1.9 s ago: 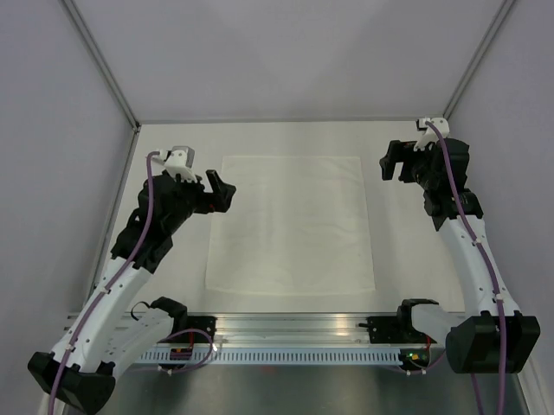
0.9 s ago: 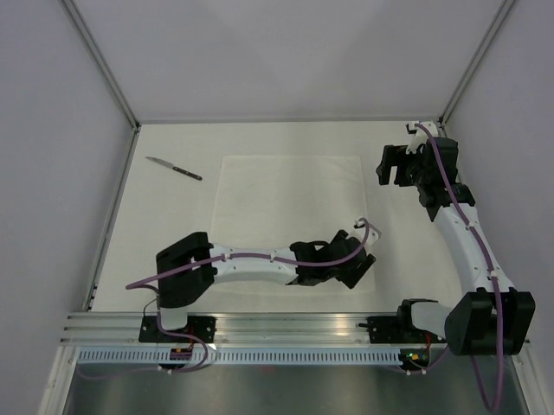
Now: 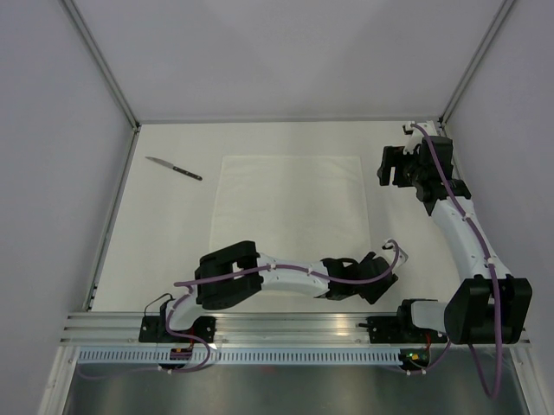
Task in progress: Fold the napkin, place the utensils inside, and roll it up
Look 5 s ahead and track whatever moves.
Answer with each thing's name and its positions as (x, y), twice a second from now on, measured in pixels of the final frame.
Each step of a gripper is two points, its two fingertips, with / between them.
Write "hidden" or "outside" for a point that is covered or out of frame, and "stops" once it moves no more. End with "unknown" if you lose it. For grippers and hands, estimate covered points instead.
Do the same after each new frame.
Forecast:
white cloth napkin: (291, 225) (291, 225) (292, 226) (295, 228) (289, 224) (278, 216) (270, 209) (269, 208) (268, 206) stops
robot's left gripper: (371, 279)/(382, 291) (373, 283)/(380, 290) (374, 285)/(374, 285) (380, 286)/(380, 286) (338, 224)/(338, 224) (291, 195)/(291, 195) (268, 160)/(268, 160) (256, 161)/(256, 161) (253, 155)/(253, 155) (248, 152)/(248, 152) (244, 147)/(244, 147)

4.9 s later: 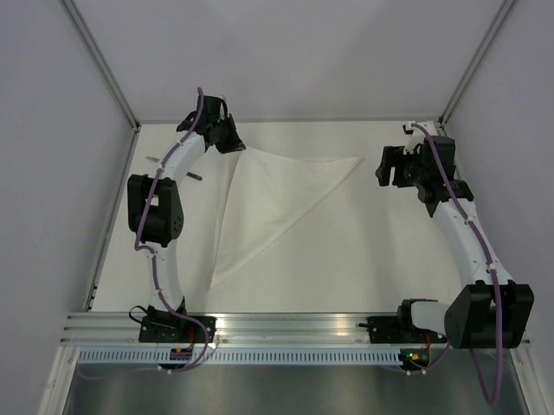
black-handled knife: (174, 169) (174, 169) (174, 169) (174, 169) (174, 169) (174, 169) (174, 169) (175, 169) (180, 171) (202, 161) (248, 173)
robot's left gripper: (244, 148)/(244, 148) (241, 146)/(241, 146) (237, 142)/(237, 142) (232, 151)/(236, 149) (195, 162)/(209, 154) (171, 177)/(182, 167) (174, 179)/(184, 169) (178, 177)/(183, 172) (186, 179)/(186, 179) (196, 170)/(196, 170) (250, 181)/(250, 181)
robot's right gripper: (378, 171)/(402, 169) (378, 171)/(401, 169) (377, 172)/(401, 170) (376, 173)/(400, 171) (375, 174)/(398, 171) (371, 177)/(393, 174) (369, 179)/(391, 175) (368, 179)/(389, 175) (366, 178)/(388, 175) stops

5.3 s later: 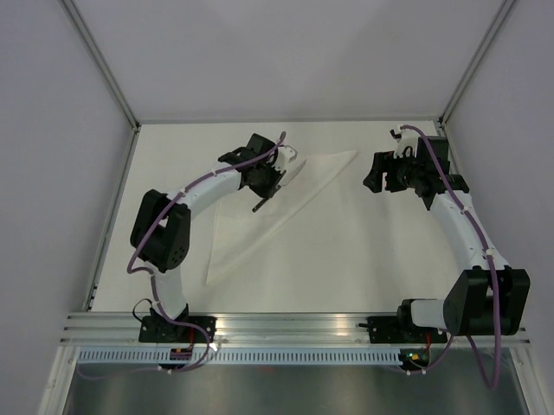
black-handled knife: (280, 185) (289, 205) (288, 209) (289, 210) stops
robot's left gripper: (271, 194)/(271, 194) (280, 212)/(280, 212) (280, 216)/(280, 216) (282, 217)/(282, 217) (283, 219)/(283, 219) (282, 220)/(283, 221) (279, 214)/(287, 220) (259, 164)/(270, 167) (179, 129)/(196, 127) (176, 143)/(193, 140) (165, 148)/(182, 145)
robot's right gripper: (365, 181)/(385, 177) (366, 181)/(386, 177) (366, 181)/(386, 177) (366, 181)/(386, 177) (366, 181)/(386, 177) (366, 181)/(386, 178) (366, 181)/(386, 178) (328, 194)/(346, 183) (246, 259)/(251, 241) (223, 290)/(223, 272) (215, 294)/(213, 280)

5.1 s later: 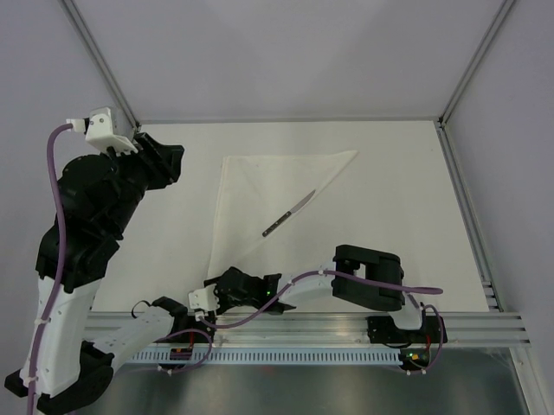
white cloth napkin: (261, 201) (261, 201) (261, 201) (262, 200) (263, 198) (268, 193) (272, 188) stops
robot's left gripper: (164, 149)/(181, 146) (164, 153)/(180, 150) (167, 154)/(183, 151) (169, 155)/(185, 152) (178, 154)/(193, 152) (200, 150)/(213, 149) (217, 153)/(230, 153) (244, 183)/(255, 182) (264, 198)/(274, 198) (269, 203)/(279, 202) (272, 203)/(281, 203)
robot's right gripper: (215, 294)/(213, 280) (210, 288)/(209, 276) (209, 283)/(209, 278) (211, 277)/(211, 277) (212, 245)/(212, 245) (252, 208)/(252, 208) (293, 191)/(293, 191) (304, 186)/(304, 186) (309, 189)/(310, 188) (317, 173)/(329, 168) (349, 150)/(362, 151)

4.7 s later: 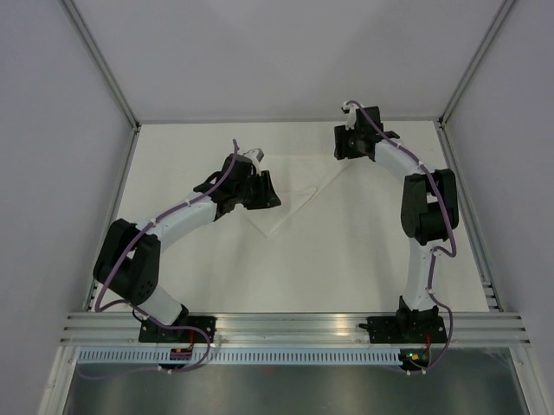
white cloth napkin: (274, 187) (274, 187) (274, 187) (272, 187) (270, 188) (268, 190) (266, 194) stops
robot's left gripper: (271, 203)/(280, 202) (272, 203)/(281, 203) (271, 204)/(281, 203) (272, 204)/(281, 203) (262, 196)/(272, 193) (236, 182)/(247, 177) (235, 186)/(245, 181) (231, 184)/(241, 179) (228, 182)/(239, 176) stops
robot's right gripper: (336, 154)/(350, 152) (351, 155)/(362, 158) (352, 154)/(357, 157) (351, 149)/(351, 149) (309, 150)/(309, 150) (277, 201)/(277, 201) (272, 219)/(272, 219) (271, 223)/(271, 223) (269, 225)/(269, 225) (263, 234)/(263, 230) (275, 217)/(277, 212)

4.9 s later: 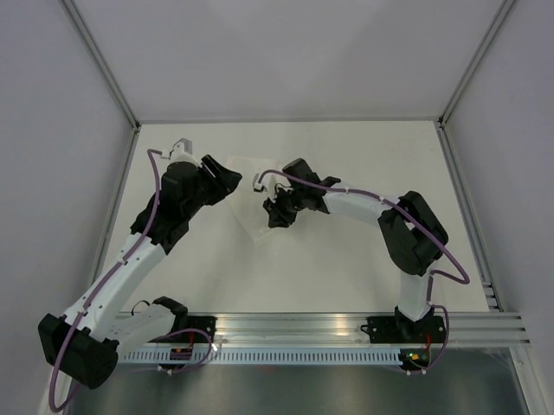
white cloth napkin: (265, 197) (265, 197) (266, 197) (270, 195) (276, 193) stops
robot's left gripper: (228, 182)/(239, 175) (224, 193)/(224, 193) (219, 206)/(219, 206) (229, 191)/(229, 191) (245, 179)/(245, 179) (242, 178)/(248, 175) (219, 150)/(230, 145) (213, 154)/(226, 149) (210, 150)/(224, 145) (213, 154)/(227, 150) (217, 161)/(230, 157)
robot's right gripper: (270, 224)/(272, 219) (305, 179)/(306, 177) (311, 187)/(313, 186) (314, 198)/(316, 197) (316, 213)/(317, 211) (321, 212)/(323, 210) (305, 211)/(312, 198) (290, 228)/(294, 211) (281, 234)/(283, 219) (279, 230)/(281, 220) (279, 229)/(279, 226)

